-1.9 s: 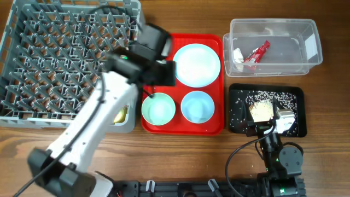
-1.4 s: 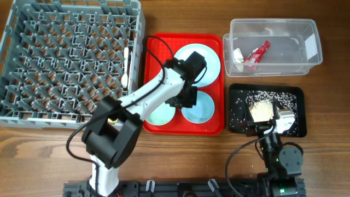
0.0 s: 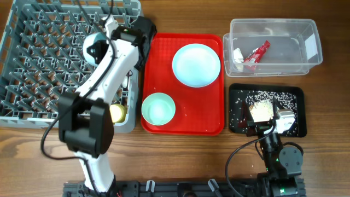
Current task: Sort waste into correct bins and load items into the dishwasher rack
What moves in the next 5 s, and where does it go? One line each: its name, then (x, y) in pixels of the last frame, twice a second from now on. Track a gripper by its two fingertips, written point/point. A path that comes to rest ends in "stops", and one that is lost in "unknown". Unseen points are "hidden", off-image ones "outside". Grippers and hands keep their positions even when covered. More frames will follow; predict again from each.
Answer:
light blue bowl: (95, 49) (107, 51) (113, 52) (119, 54) (121, 55) (121, 55) (121, 55) (121, 55) (121, 55) hidden hidden
light green bowl: (158, 109) (158, 109) (158, 109) (158, 109) (162, 109) (170, 110) (175, 109) (171, 104) (168, 101) hidden (85, 57)
robot's left gripper: (89, 51)/(89, 51) (102, 55)/(104, 55) (126, 58)/(141, 61) (163, 66)/(175, 64) (175, 102)/(187, 104) (168, 110)/(178, 111) (176, 107)/(189, 108) (152, 113)/(160, 112) (136, 93)/(136, 93) (78, 60)/(78, 60) (77, 62)/(77, 62)

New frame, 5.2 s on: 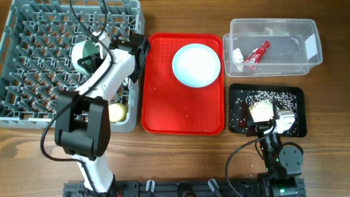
light green bowl: (85, 57) (92, 57) (99, 58) (106, 58) (106, 58) hidden (106, 58) stops
light blue plate: (196, 65) (196, 65) (196, 65) (196, 65) (174, 61) (114, 51) (76, 45) (69, 49) (65, 48) stops
robot's left gripper: (79, 63)/(79, 63) (95, 65)/(109, 64) (162, 57)/(180, 55) (173, 74)/(177, 73) (146, 51)/(146, 51) (75, 47)/(75, 47) (41, 39)/(41, 39) (39, 40)/(39, 40) (50, 15)/(69, 19) (62, 83)/(65, 81) (67, 108)/(100, 101)

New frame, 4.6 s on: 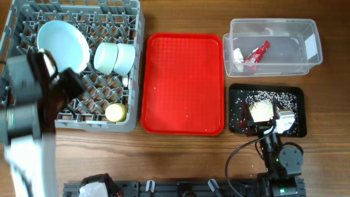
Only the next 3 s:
robot's left gripper: (66, 87)/(80, 79) (64, 104)/(98, 96) (82, 90)/(114, 91) (104, 105)/(129, 107) (109, 104)/(134, 108) (109, 104)/(134, 108) unknown

